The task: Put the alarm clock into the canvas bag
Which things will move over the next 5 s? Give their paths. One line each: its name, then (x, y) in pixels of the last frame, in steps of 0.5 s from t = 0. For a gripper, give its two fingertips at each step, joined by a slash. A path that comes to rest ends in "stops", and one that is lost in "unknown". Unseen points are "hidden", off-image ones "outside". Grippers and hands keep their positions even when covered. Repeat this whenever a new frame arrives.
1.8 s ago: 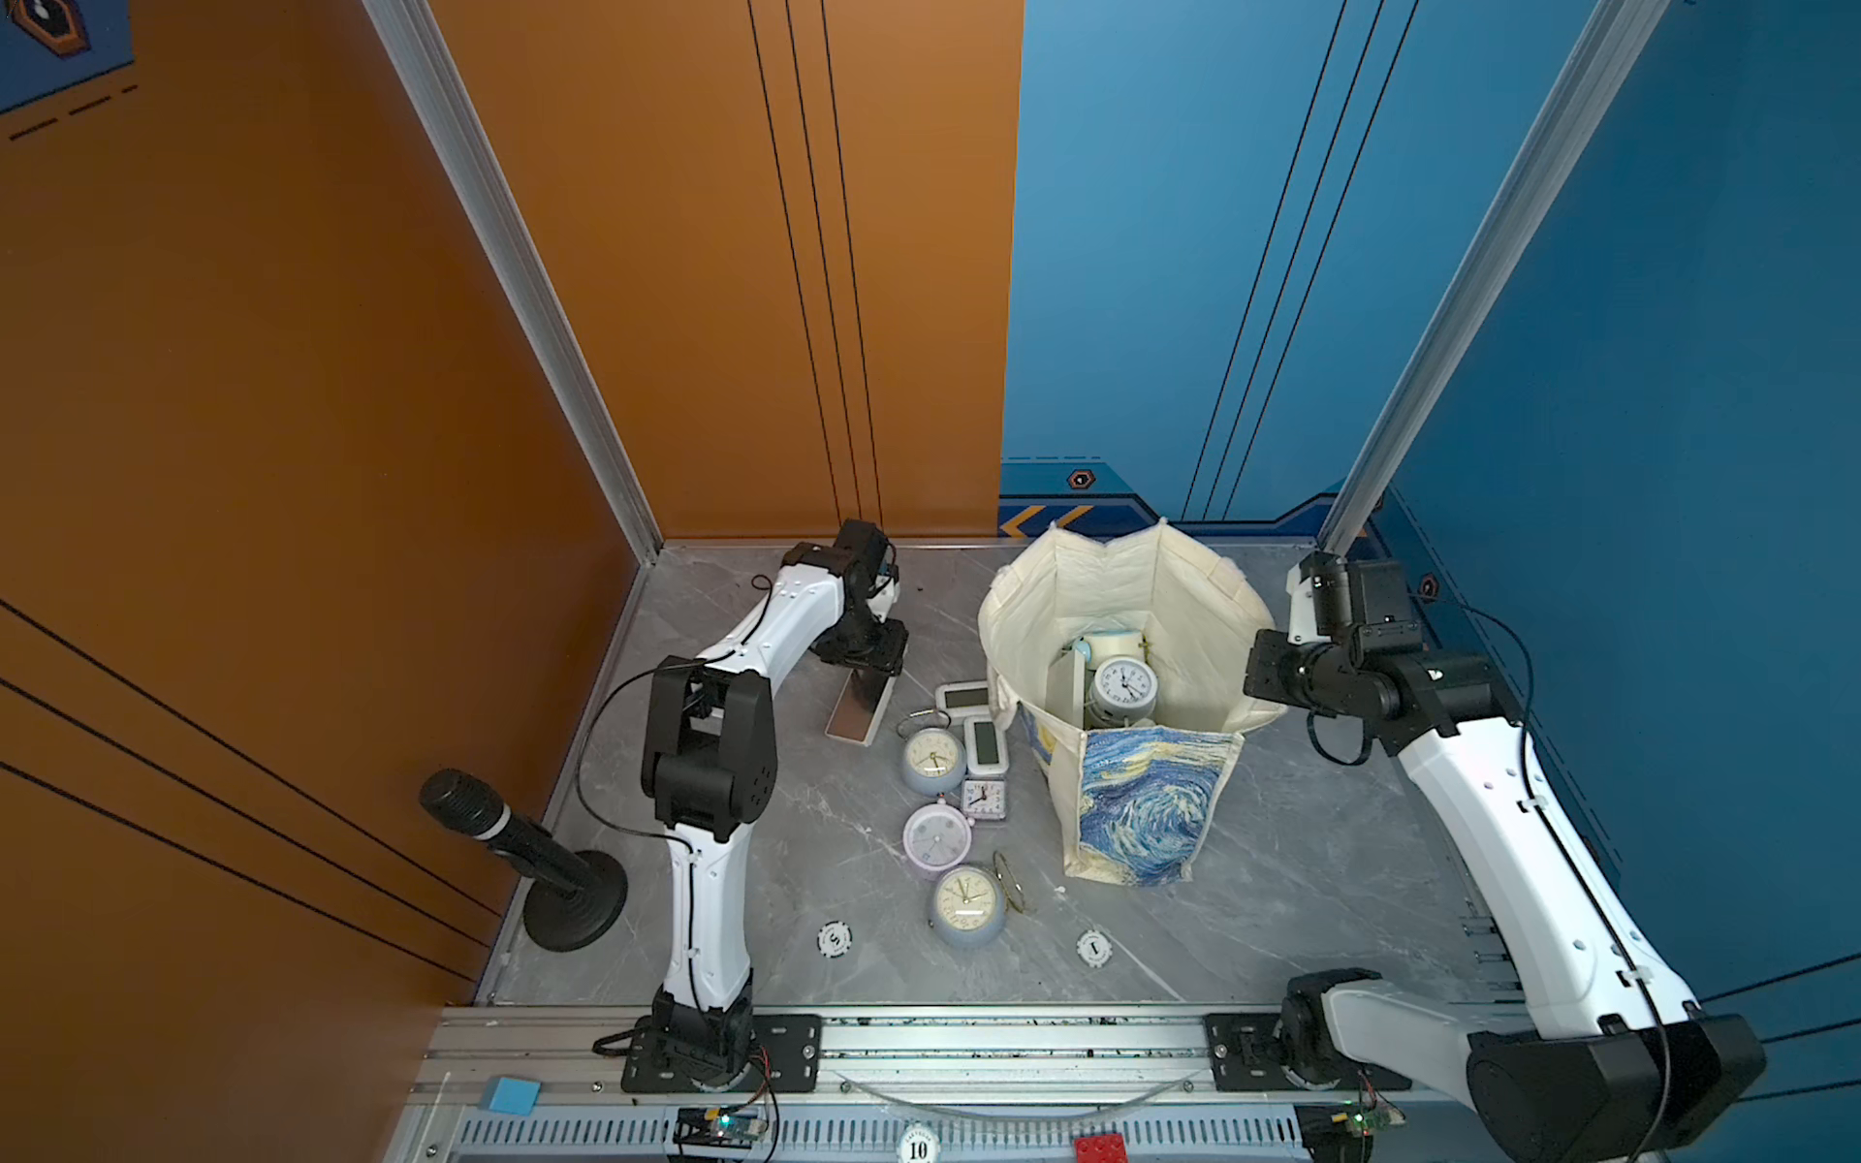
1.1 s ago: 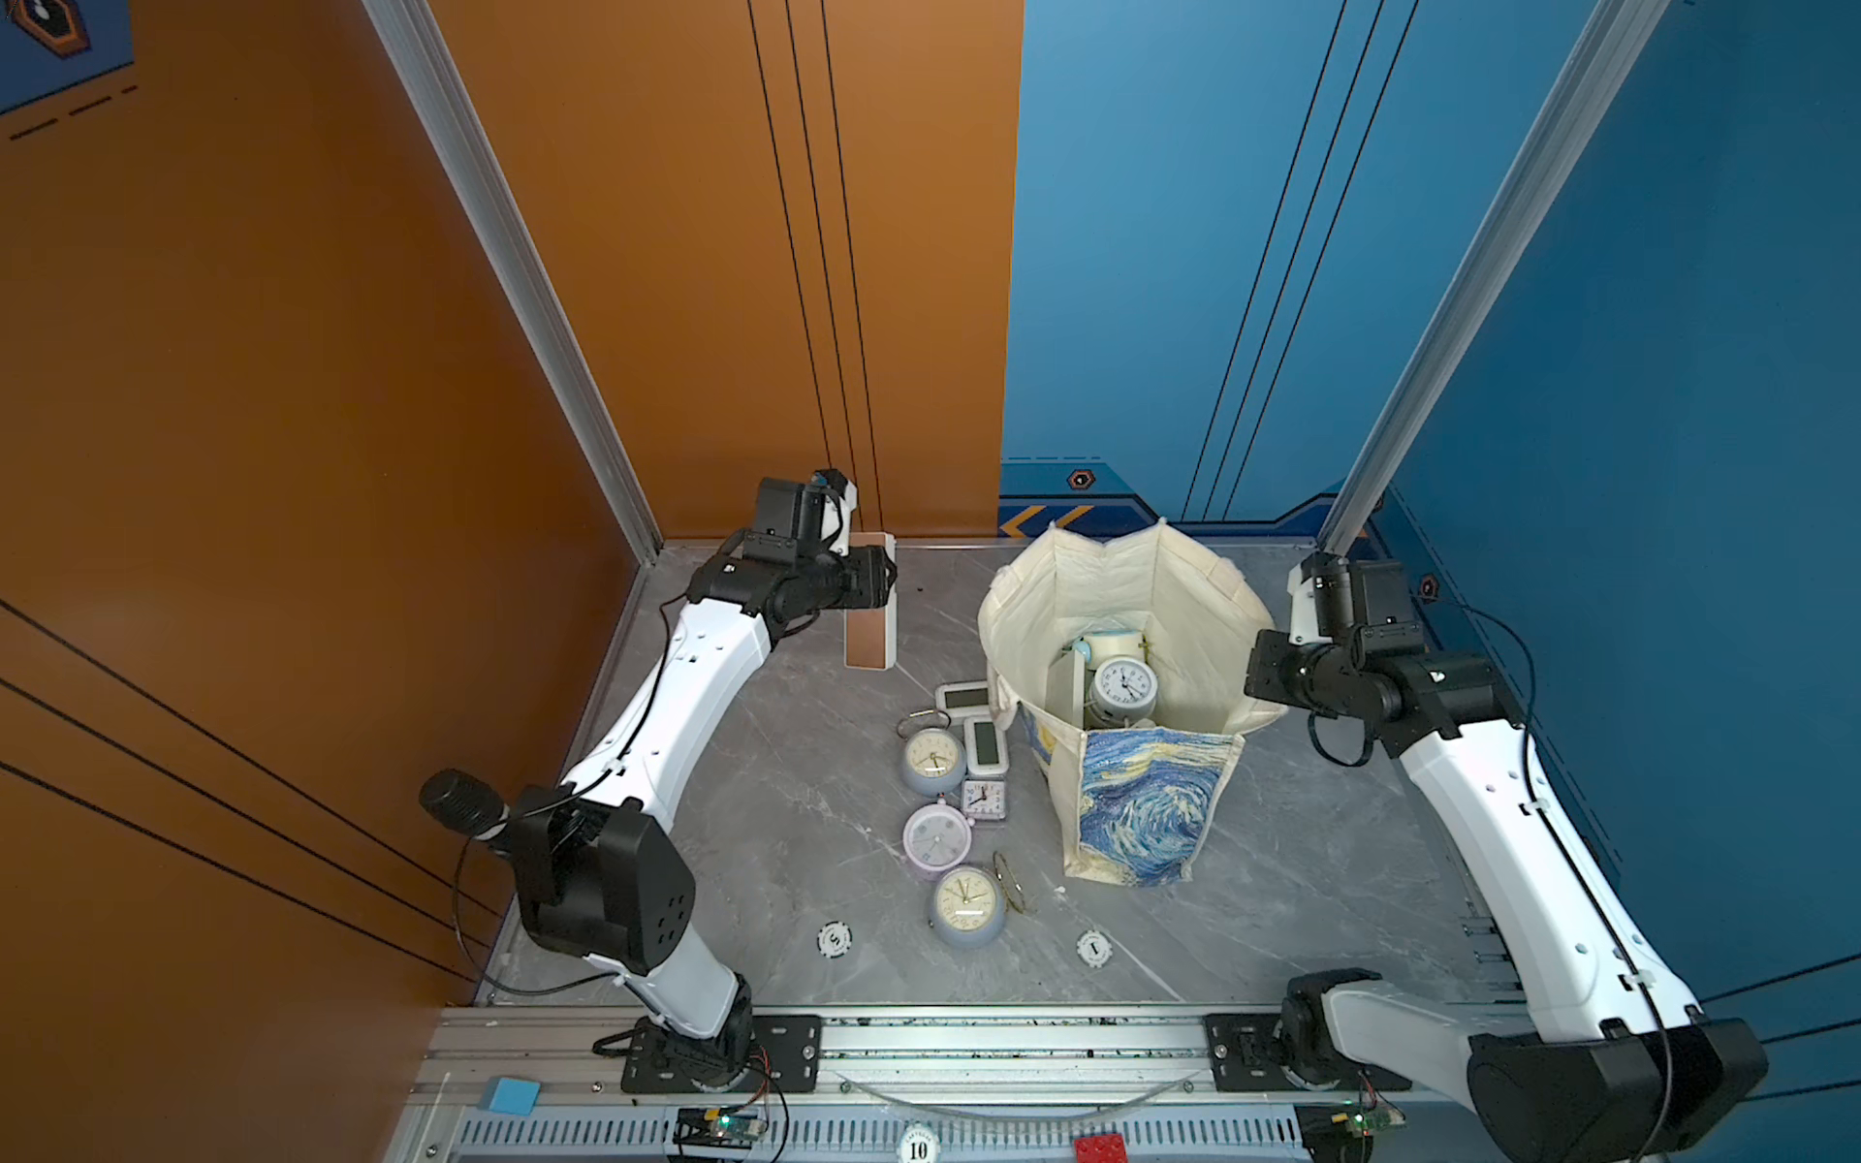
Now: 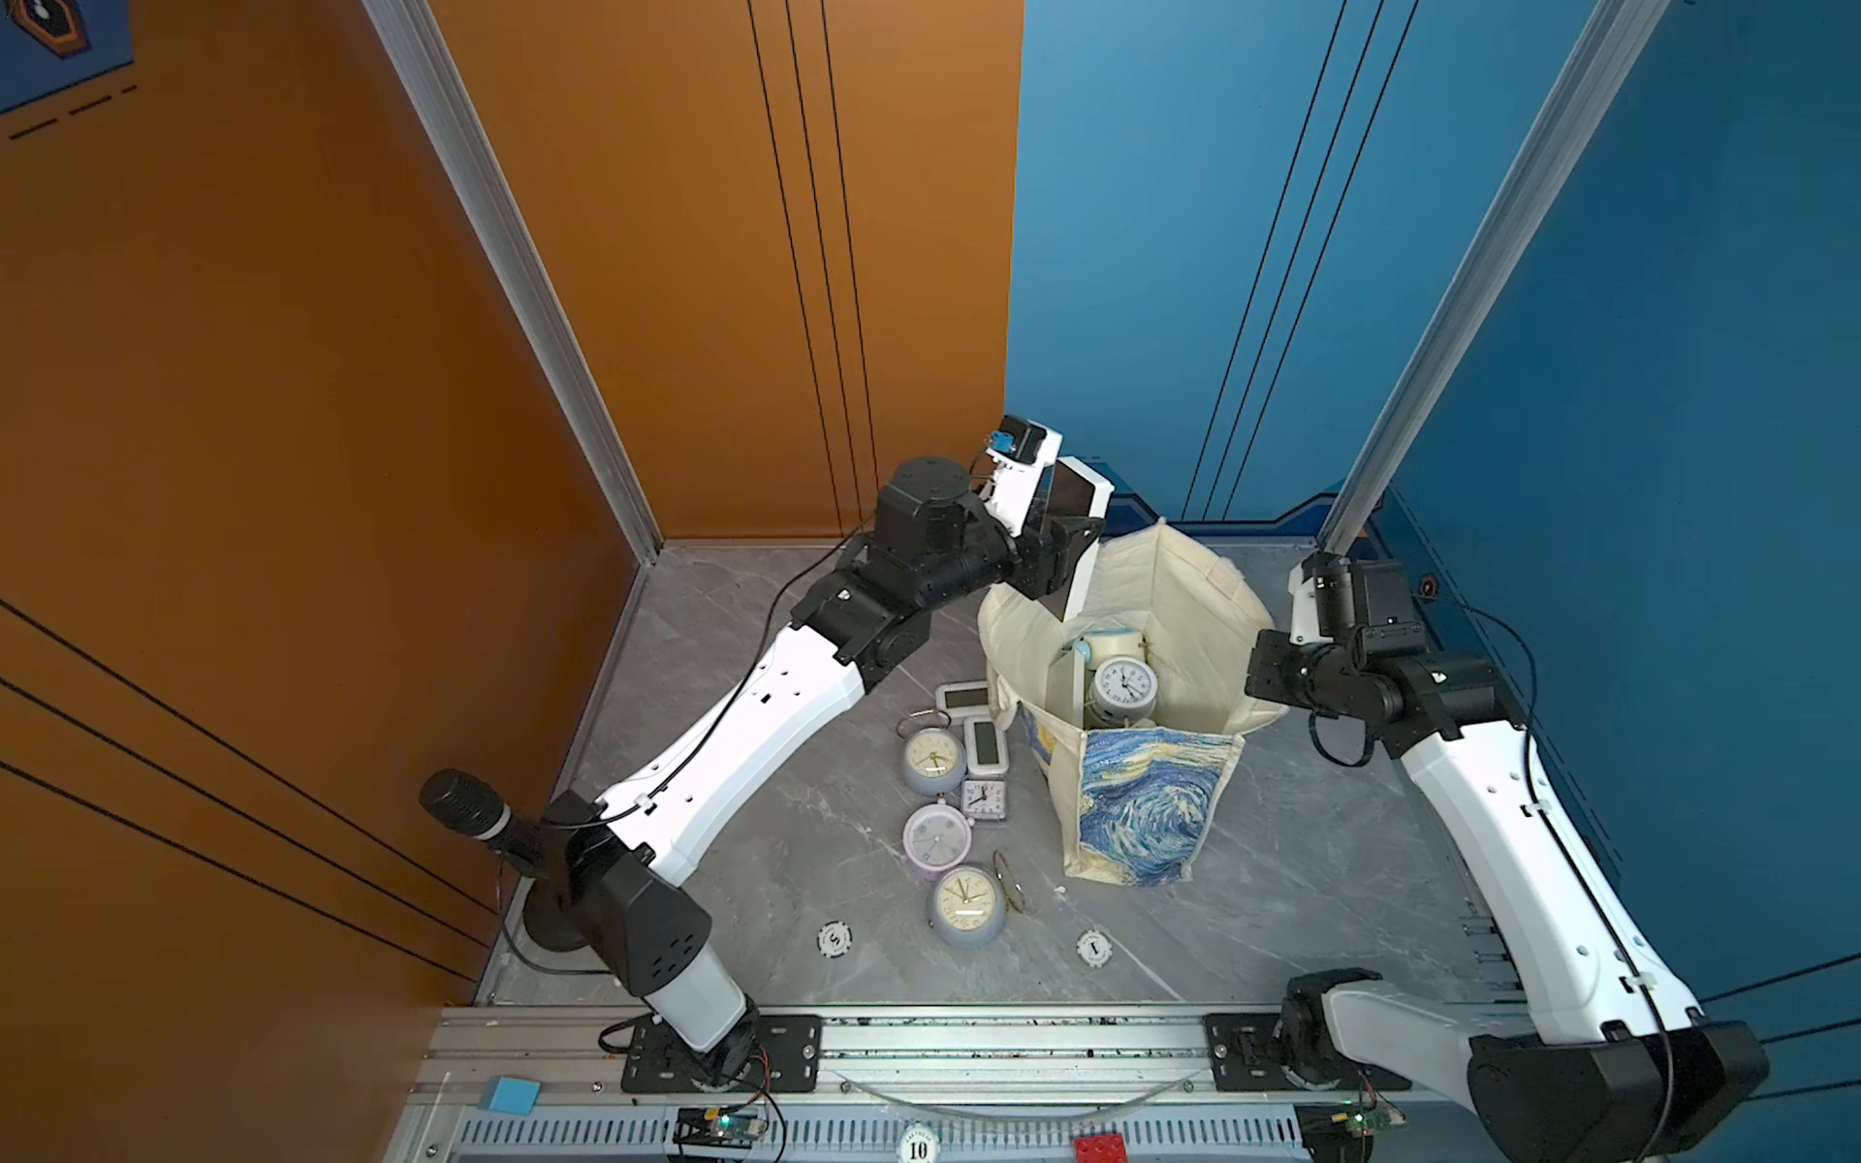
white and brown rectangular clock: (1070, 520) (1122, 608) (1102, 666) (1092, 683) stops
robot's left gripper: (1059, 501)/(1101, 527) (1117, 583)/(1150, 619) (1111, 629)/(1138, 663) (1114, 653)/(1139, 686) (1113, 646)/(1154, 692) (1122, 593)/(1168, 638) (1069, 554)/(1123, 584) (943, 555)/(1005, 567) (872, 625)/(937, 625) (889, 690)/(956, 686) (907, 734)/(977, 731)

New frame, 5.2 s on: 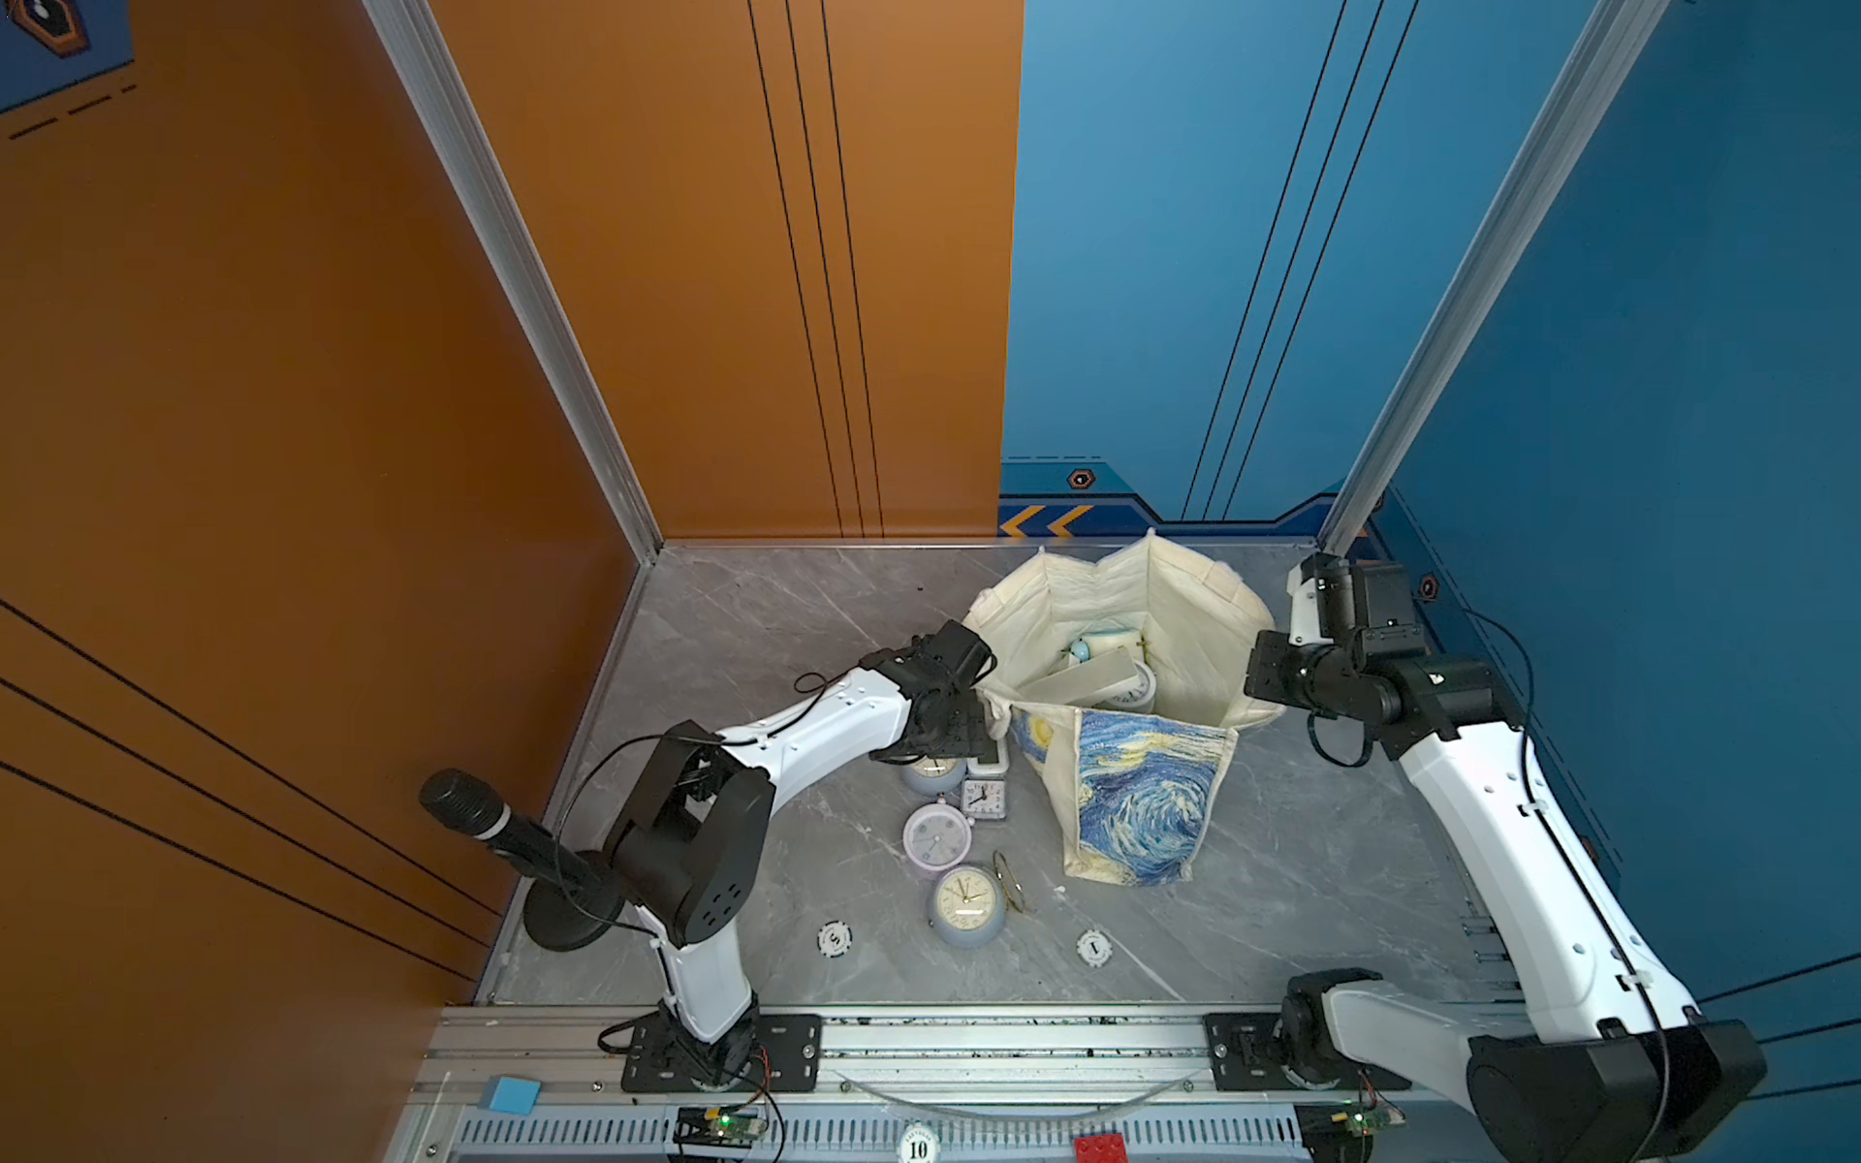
light blue round alarm clock: (930, 759) (930, 759) (930, 758) (922, 749) (917, 700) (986, 651) (1056, 602) (1140, 677) (1157, 701) (1149, 704) (1135, 705)
robot's left gripper: (899, 744)/(968, 741) (895, 757)/(964, 755) (894, 759)/(960, 756) (891, 748)/(955, 745) (871, 695)/(939, 692) (904, 610)/(972, 617) (1047, 596)/(1105, 626) (1140, 670)/(1184, 716) (1162, 712)/(1200, 753) (1139, 716)/(1179, 760) (1141, 679)/(1190, 725)
robot's right gripper: (1256, 665)/(1260, 666) (1256, 665)/(1260, 666) (1254, 665)/(1259, 666) (1254, 665)/(1259, 666) (1254, 665)/(1259, 666) (1254, 665)/(1259, 666) (1255, 665)/(1259, 666) (1275, 670)/(1279, 671) (1309, 694)/(1313, 696) stops

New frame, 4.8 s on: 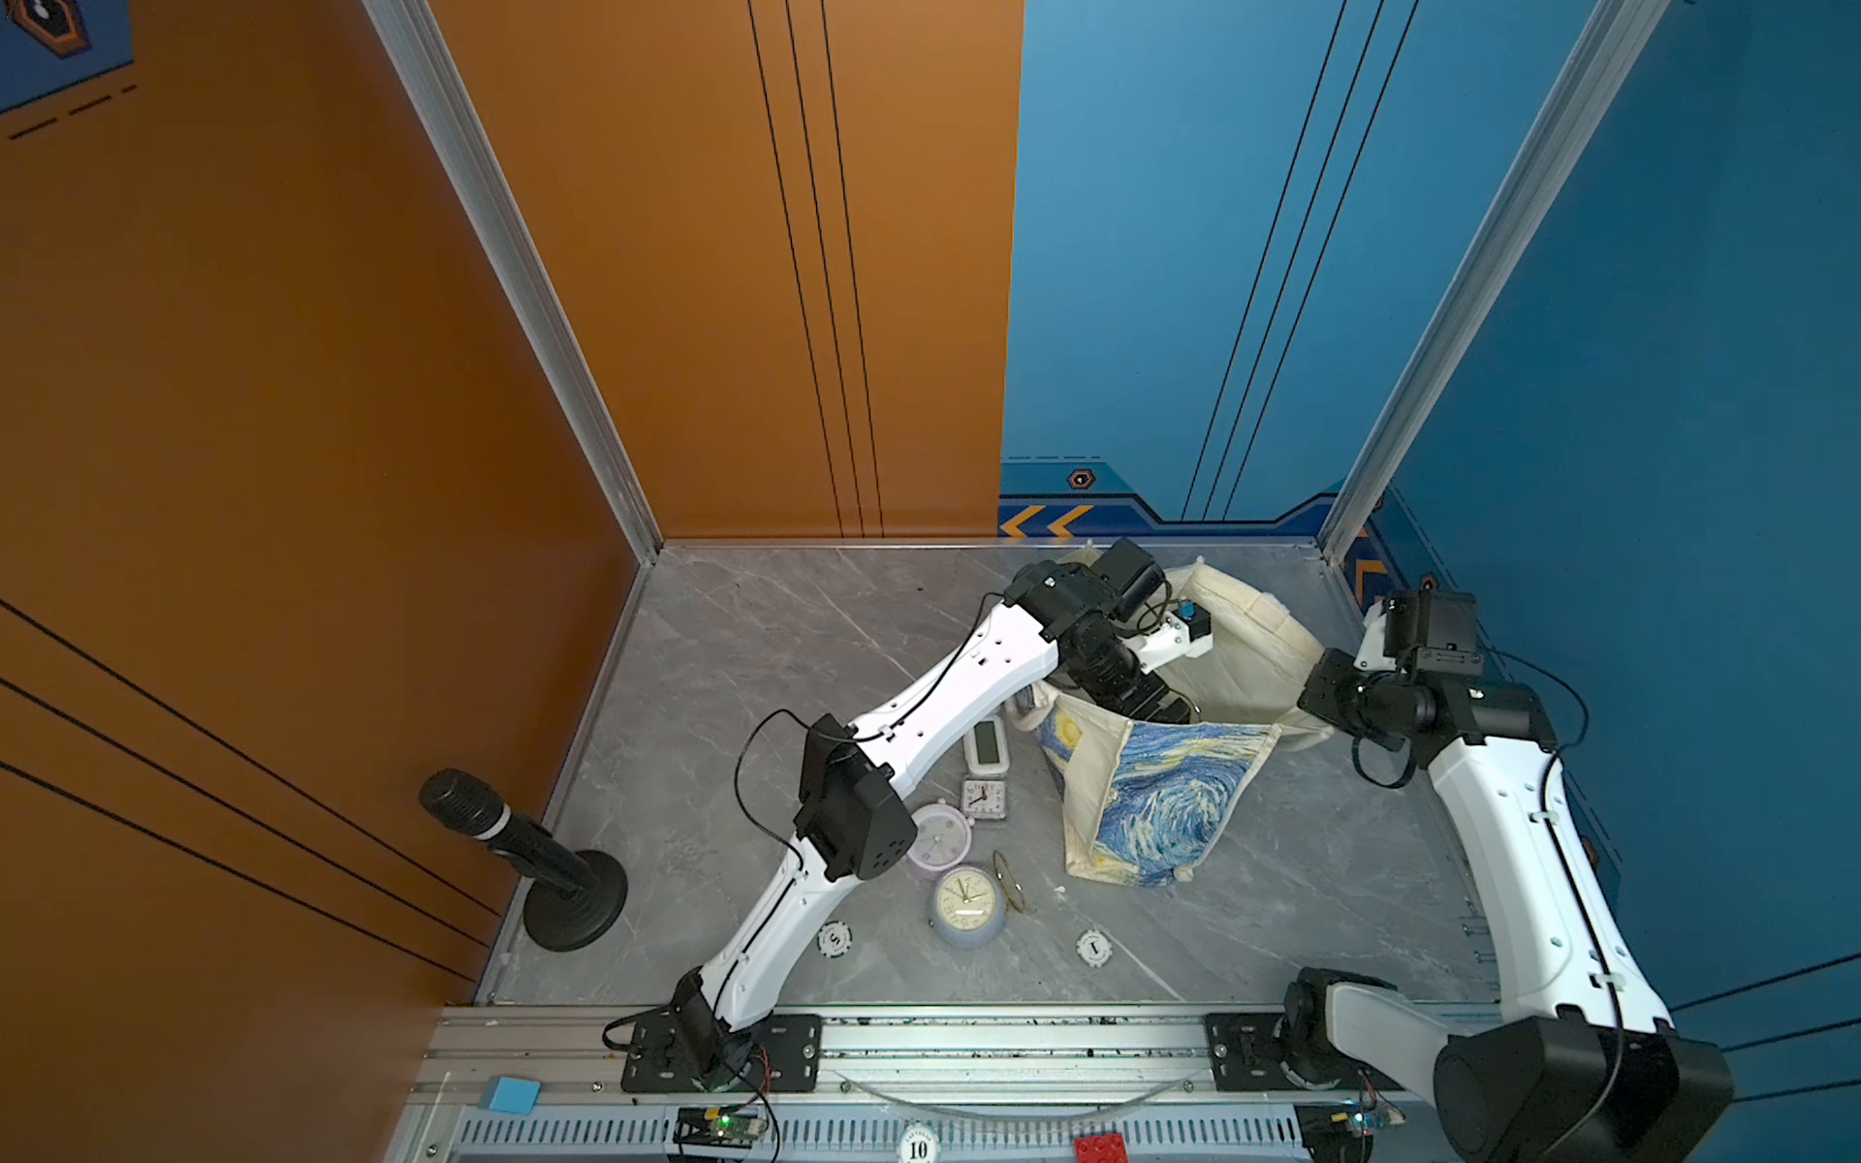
robot's left gripper: (1139, 705)/(1184, 752) (1127, 648)/(1180, 687) (1062, 582)/(1121, 615) (923, 575)/(984, 587) (865, 653)/(924, 650) (897, 700)/(962, 695) (931, 693)/(997, 688) (945, 692)/(1009, 686) (943, 690)/(1007, 686) (933, 696)/(997, 694) (939, 710)/(1002, 709)

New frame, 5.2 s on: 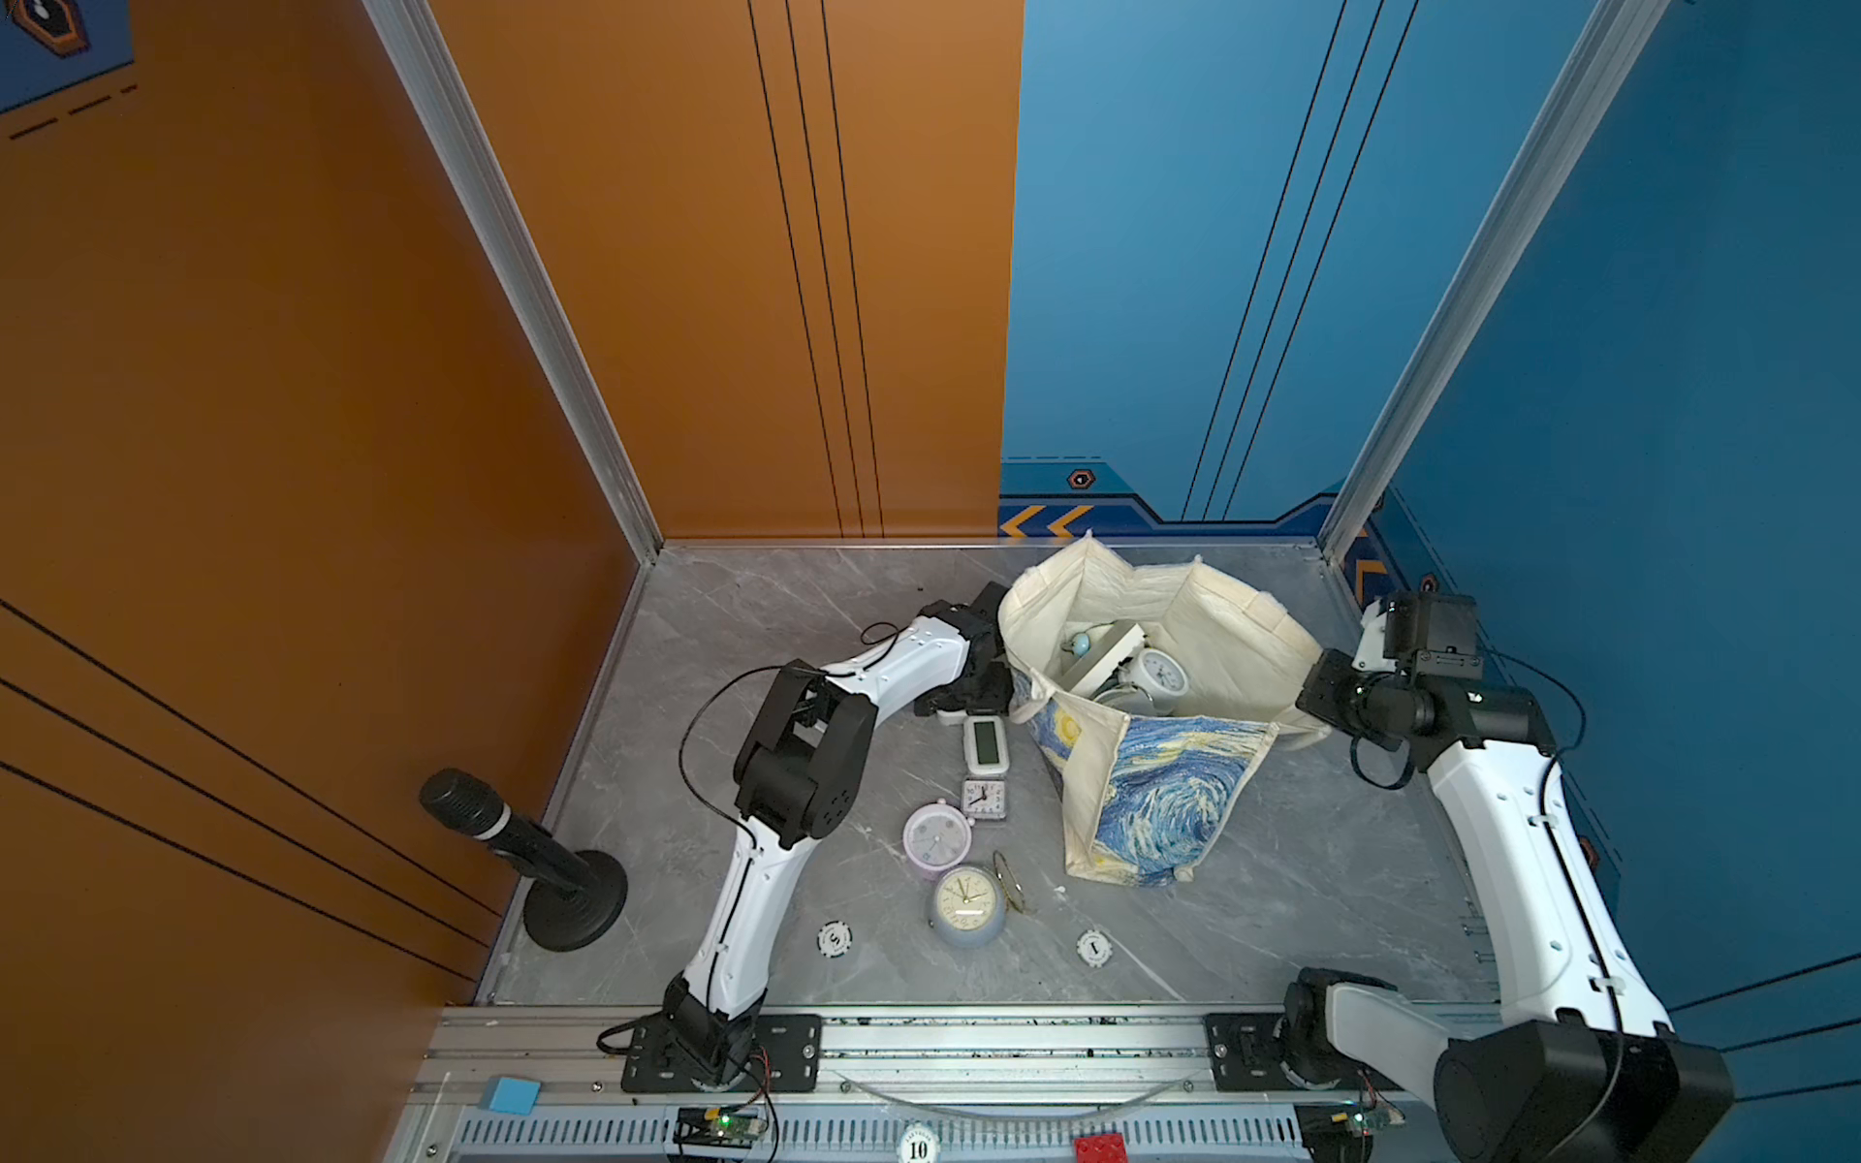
small white digital clock: (968, 701) (945, 672) hidden hidden hidden hidden (1155, 669) hidden hidden hidden hidden
robot's left gripper: (938, 709)/(1002, 708) (911, 678)/(975, 675) (882, 624)/(950, 620) (969, 546)/(1044, 549) (1079, 577)/(1154, 592) (1104, 615)/(1174, 629) (1102, 625)/(1173, 640) (1104, 606)/(1178, 620) (1088, 576)/(1164, 592) (1004, 628)/(1080, 647) (923, 690)/(1001, 708)

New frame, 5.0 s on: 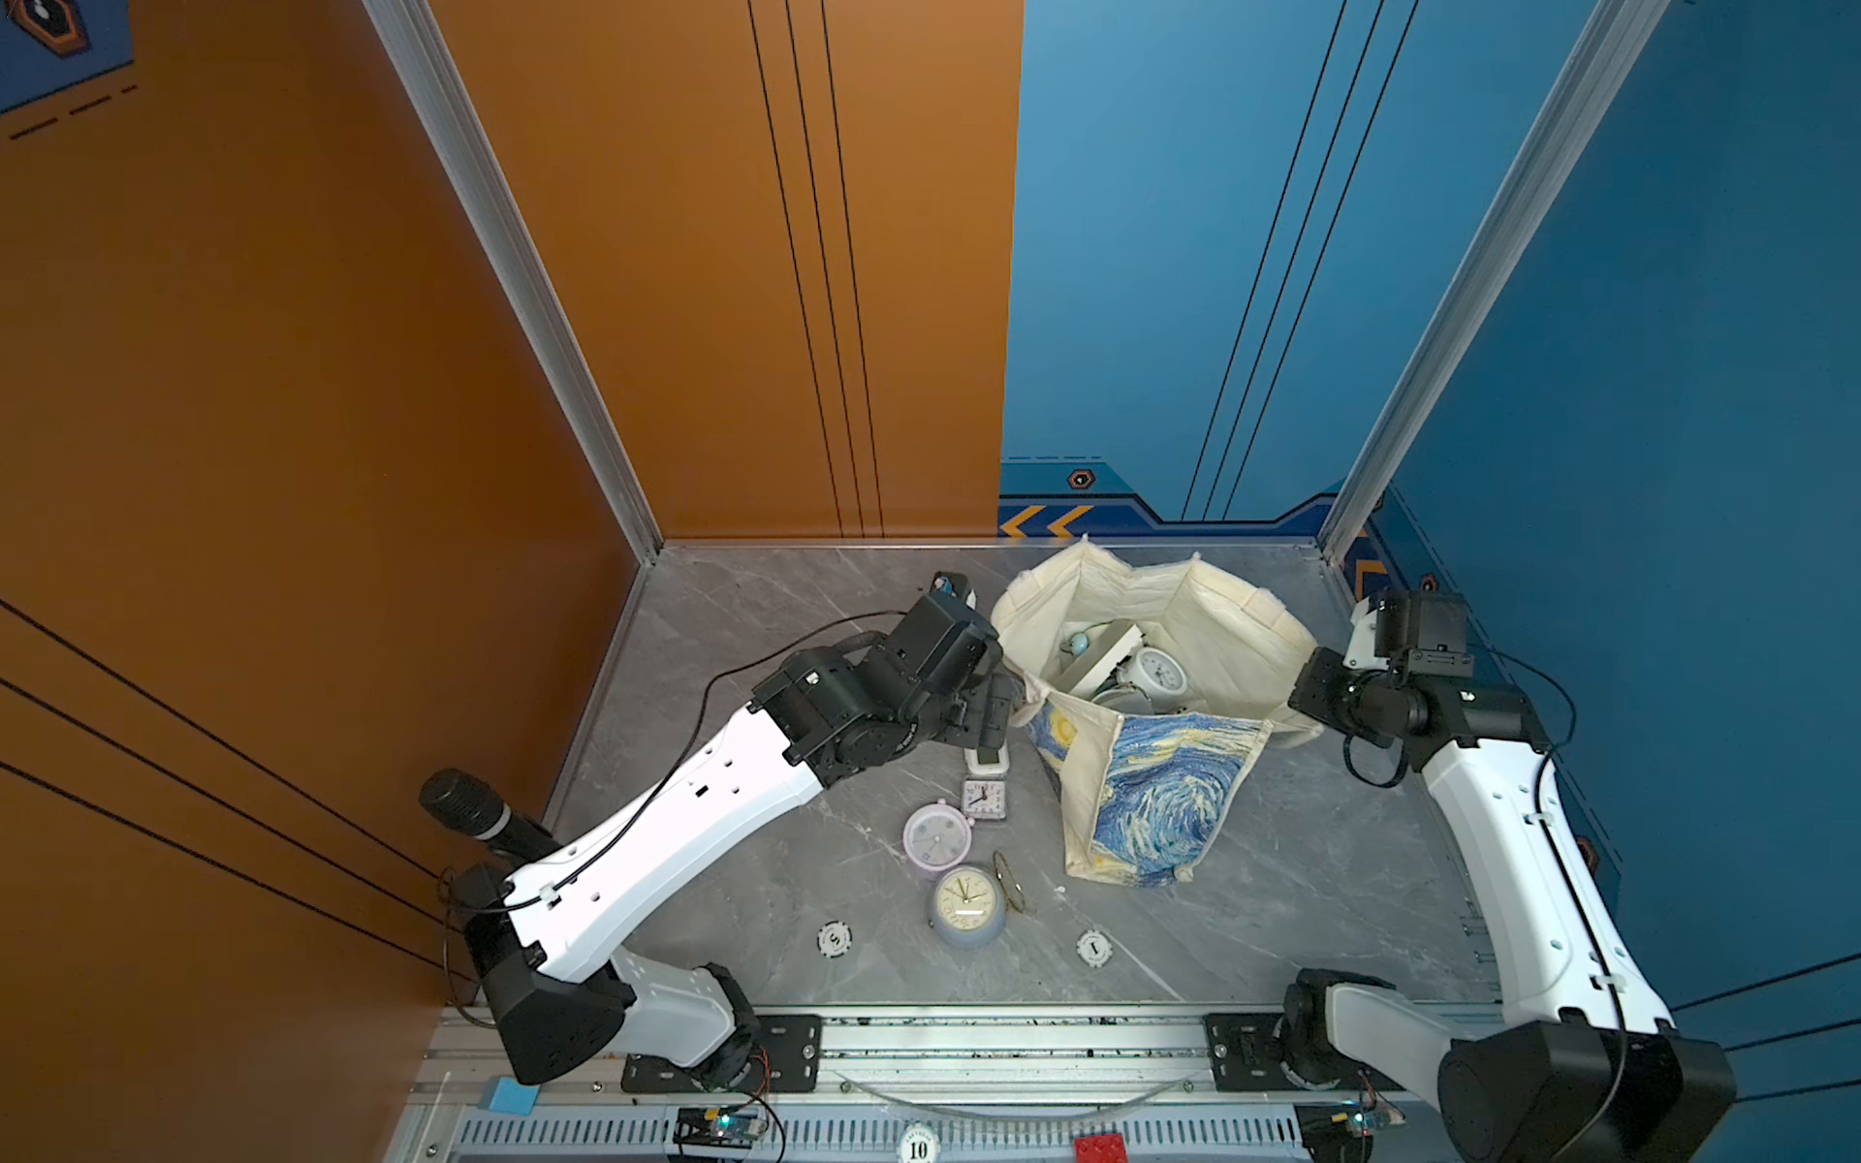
pink round alarm clock: (936, 837) (936, 837) (936, 837) (936, 837) (935, 837) (929, 827) (918, 787) (920, 688) (979, 603) (1085, 594) (1140, 629)
robot's left gripper: (924, 685)/(1003, 702) (912, 766)/(987, 796) (901, 815)/(970, 844) (906, 823)/(975, 849) (903, 835)/(966, 855) (904, 835)/(964, 853) (886, 792)/(949, 800) (882, 693)/(947, 696) (944, 607)/(1009, 617) (1066, 584)/(1130, 601) (1112, 618)/(1174, 638)

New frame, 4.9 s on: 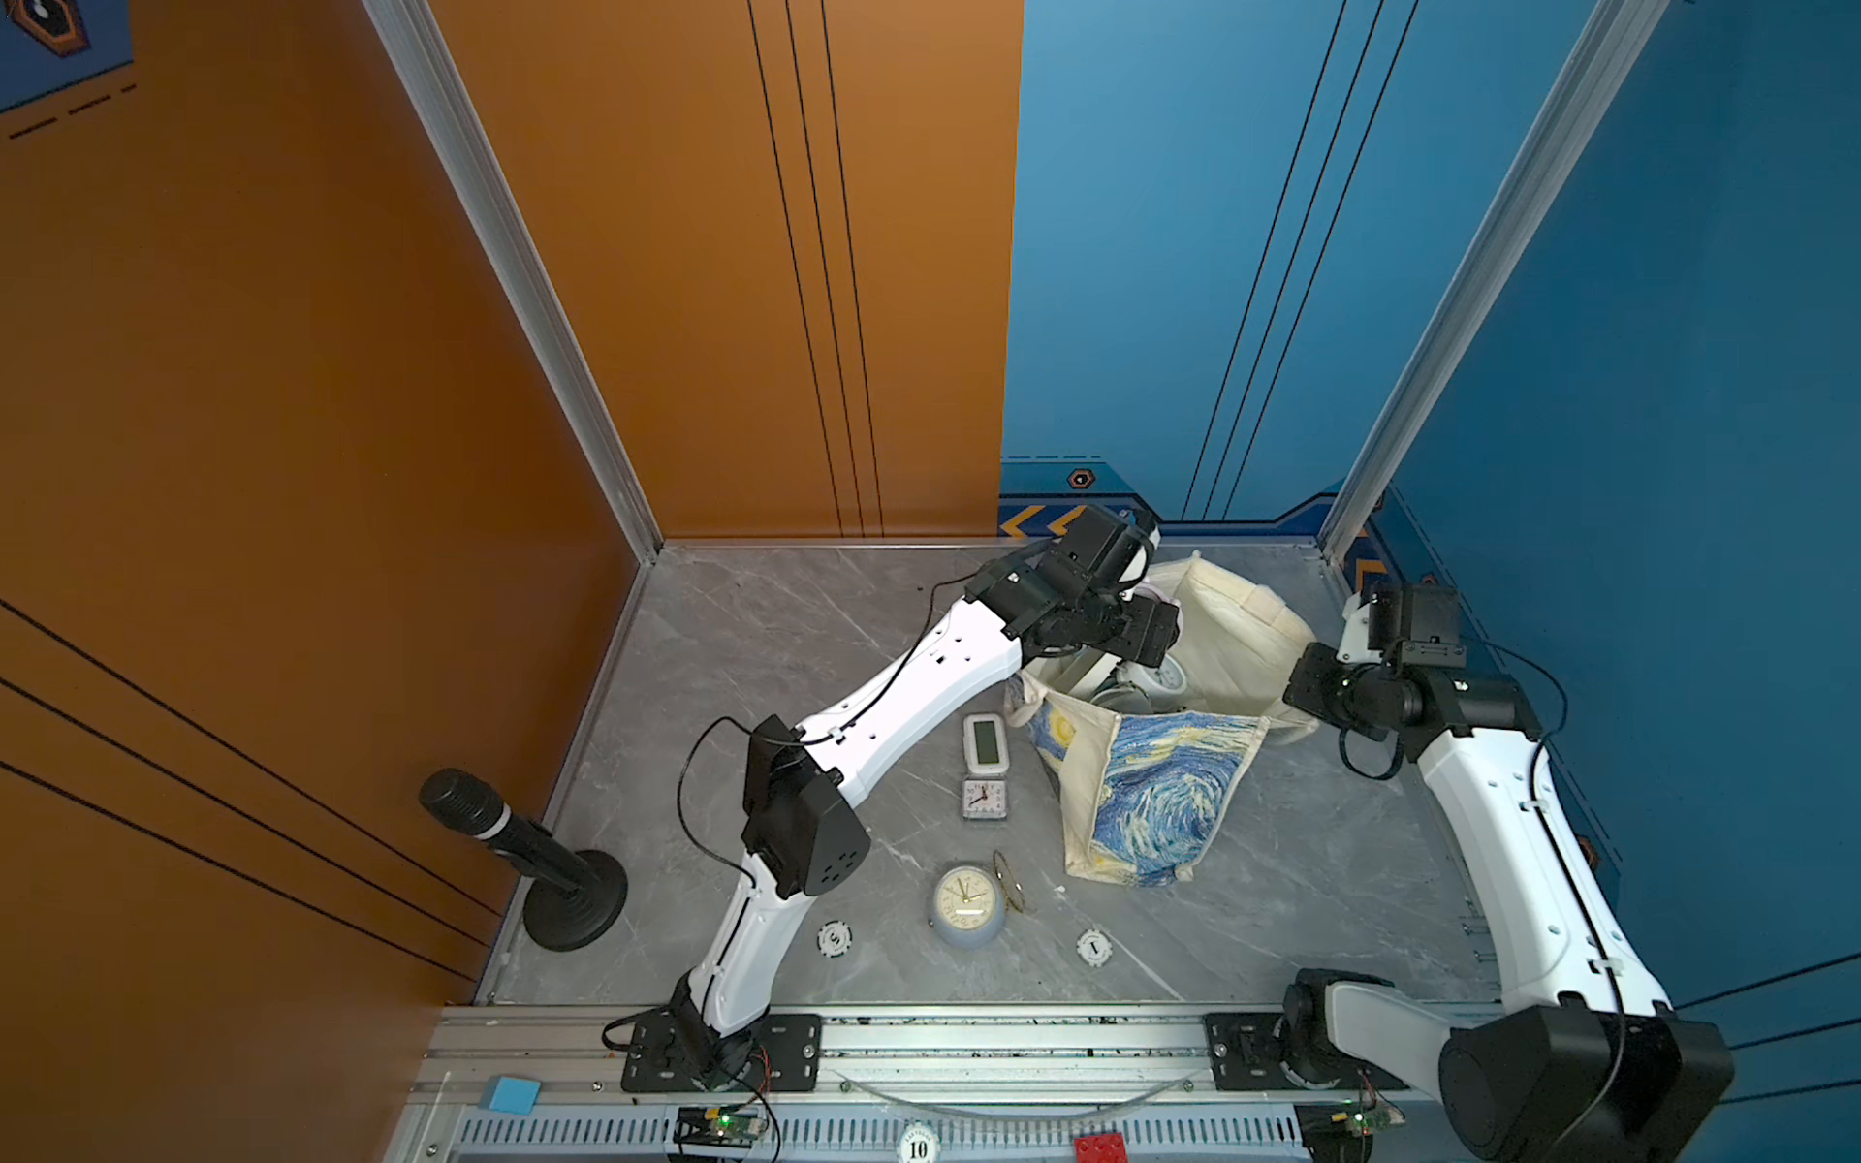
pink round alarm clock: (1140, 625) (1143, 654) (1152, 663) (1168, 670) stops
robot's left gripper: (1110, 615)/(1173, 635) (1108, 641)/(1167, 660) (1106, 643)/(1174, 664) (1115, 612)/(1187, 632) (1117, 569)/(1194, 591) (1036, 562)/(1117, 585) (906, 615)/(984, 620) (891, 688)/(964, 689) (909, 729)/(969, 729) (940, 724)/(992, 724) (957, 722)/(1012, 720)

